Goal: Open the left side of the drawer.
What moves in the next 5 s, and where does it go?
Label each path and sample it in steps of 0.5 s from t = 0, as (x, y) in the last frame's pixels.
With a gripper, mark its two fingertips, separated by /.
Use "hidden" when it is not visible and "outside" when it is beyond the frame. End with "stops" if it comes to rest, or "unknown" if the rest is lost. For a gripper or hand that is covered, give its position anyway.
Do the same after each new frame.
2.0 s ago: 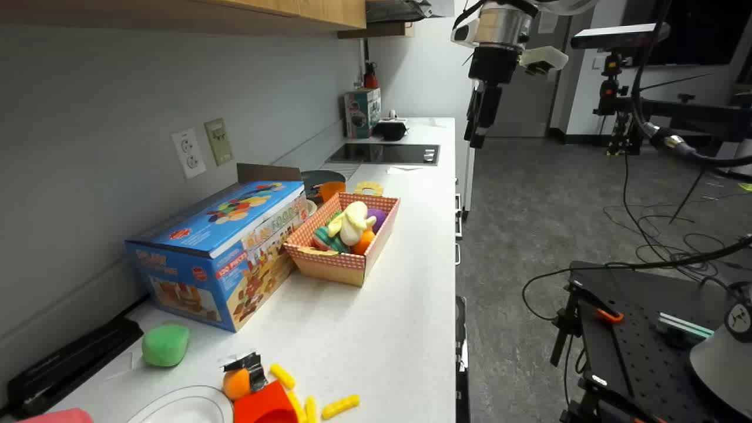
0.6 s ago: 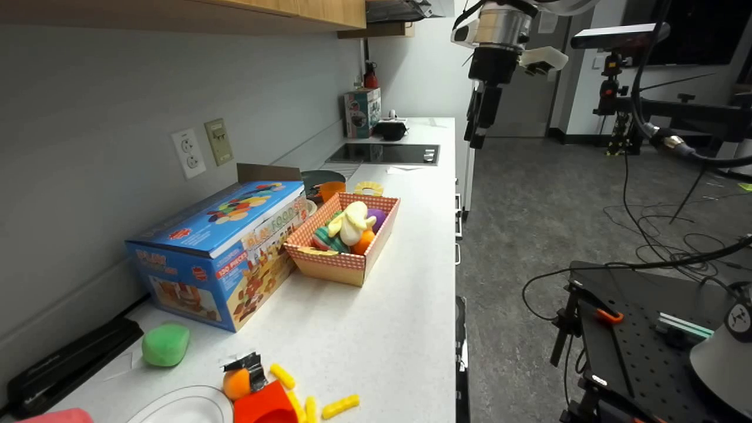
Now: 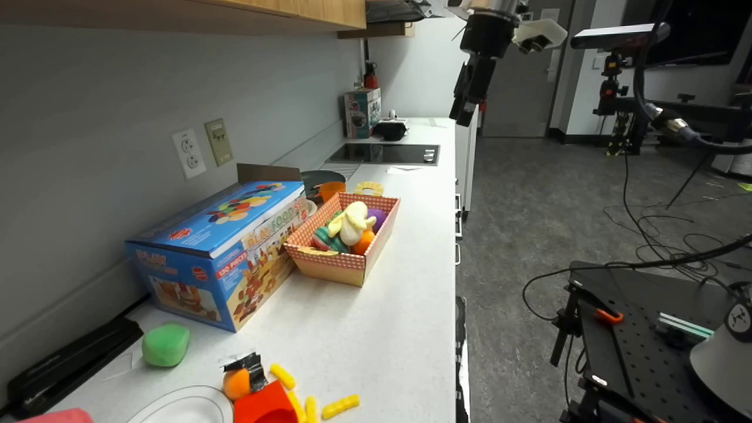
wooden cabinet door: (261, 5) (261, 5) (261, 5) (261, 5) (261, 5) (261, 5) (261, 5) (261, 5) (261, 5) (269, 4) (298, 3)
robot gripper: (463, 126)/(455, 119) (446, 87)/(436, 79) (431, 53)/(421, 45) outside outside outside outside outside outside outside outside

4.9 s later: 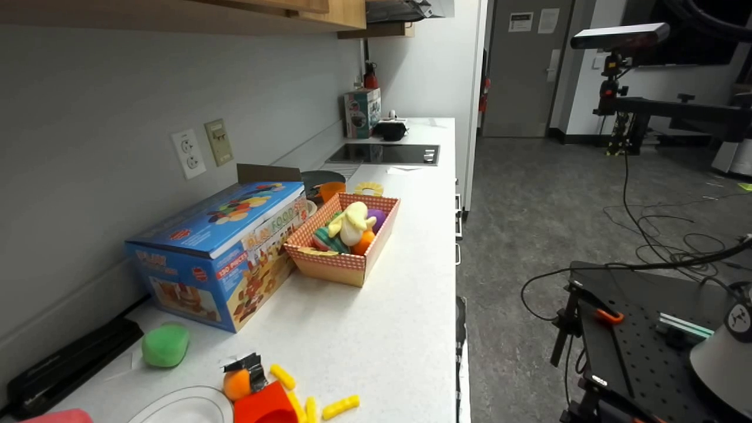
wooden cabinet door: (289, 4) (323, 2) (346, 2) (367, 1) (398, 0) hidden hidden hidden hidden hidden hidden

